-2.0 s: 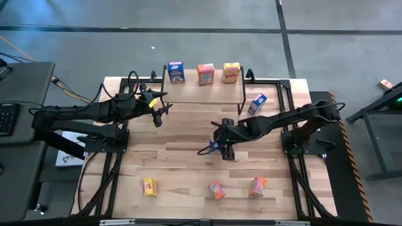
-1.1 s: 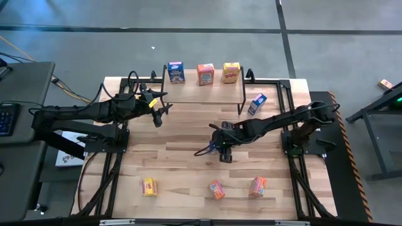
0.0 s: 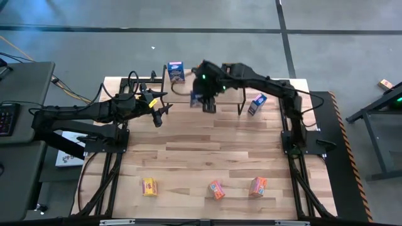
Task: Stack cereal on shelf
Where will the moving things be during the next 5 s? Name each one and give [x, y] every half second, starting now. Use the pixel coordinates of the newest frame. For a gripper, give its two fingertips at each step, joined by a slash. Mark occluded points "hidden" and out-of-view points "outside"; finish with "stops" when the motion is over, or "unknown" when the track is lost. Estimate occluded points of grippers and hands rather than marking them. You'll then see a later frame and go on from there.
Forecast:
blue cereal box: [197, 99] [194, 94] [189, 93] [188, 92] [192, 90] [192, 90] [192, 89] stops
robot's right gripper: [199, 100]/[199, 94] [196, 95]/[196, 88] [193, 93]/[192, 86] [192, 92]/[192, 85] [193, 92]/[193, 84] [193, 92]/[193, 83] [193, 92]/[194, 81] [193, 89]/[193, 77] [200, 88]/[200, 76] [214, 91]/[215, 79] [230, 98]/[232, 86]

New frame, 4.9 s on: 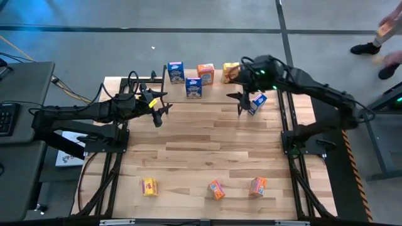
robot's left gripper: [168, 94]/[172, 104] [168, 94]/[172, 104] [168, 94]/[172, 104] [168, 94]/[172, 104] [168, 94]/[172, 104] [168, 94]/[172, 104] [168, 92]/[173, 103] [169, 91]/[174, 101] [174, 79]/[179, 91] [185, 74]/[187, 85] [189, 76]/[190, 87]
robot's right gripper: [227, 95]/[228, 83] [244, 108]/[245, 96] [255, 119]/[256, 108] [252, 126]/[254, 116] stops

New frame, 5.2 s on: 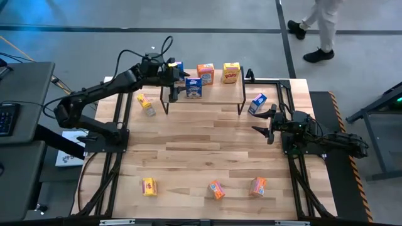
blue cereal box: [193, 87] [193, 87] [193, 87] [193, 87] [193, 87] [193, 87] [186, 87] [178, 84] stops
robot's left gripper: [189, 77]/[190, 87] [189, 74]/[190, 87] [191, 76]/[192, 88] [191, 77]/[192, 88] [191, 78]/[192, 87] [191, 79]/[192, 86] [185, 80]/[185, 87] [174, 76]/[175, 84] stops

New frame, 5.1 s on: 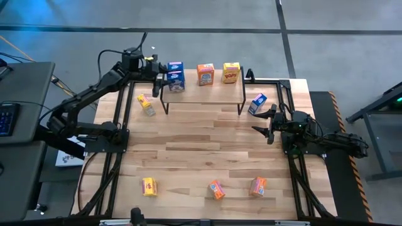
robot's left gripper: [174, 74]/[175, 81] [174, 74]/[175, 82] [176, 75]/[176, 82] [176, 74]/[176, 83] [174, 72]/[175, 81] [169, 66]/[171, 76] [172, 74]/[173, 85] [180, 92]/[179, 103] [183, 97]/[182, 108] stops
robot's right gripper: [251, 126]/[253, 116] [251, 126]/[253, 116] [251, 126]/[253, 116] [251, 127]/[253, 116] [251, 126]/[253, 116] [251, 127]/[253, 116] [251, 126]/[253, 116] [251, 126]/[253, 116] [252, 129]/[252, 118] [254, 130]/[252, 122] [261, 126]/[256, 117]

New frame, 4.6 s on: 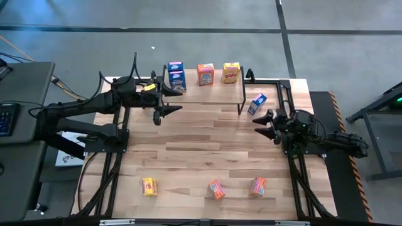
robot's left gripper: [183, 95]/[183, 106] [183, 95]/[183, 106] [183, 95]/[183, 106] [183, 94]/[183, 105] [180, 86]/[183, 97] stops
robot's right gripper: [254, 129]/[252, 121] [264, 125]/[258, 116] [260, 116]/[255, 109] [235, 127]/[236, 124] [217, 156]/[223, 151] [213, 175]/[222, 168] [212, 184]/[220, 176] [211, 188]/[220, 180] [211, 191]/[219, 182] [212, 193]/[219, 185] [213, 191]/[218, 186]

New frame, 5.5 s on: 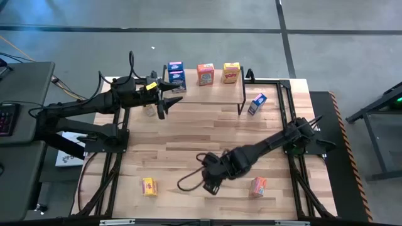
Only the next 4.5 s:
robot's right gripper: [211, 177]/[214, 171] [208, 143]/[210, 136] [213, 109]/[214, 102] [215, 91]/[214, 84] [211, 90]/[211, 83] [208, 91]/[207, 84] [207, 92]/[206, 86] [206, 92]/[205, 86] [206, 89]/[205, 81] [206, 88]/[205, 78]

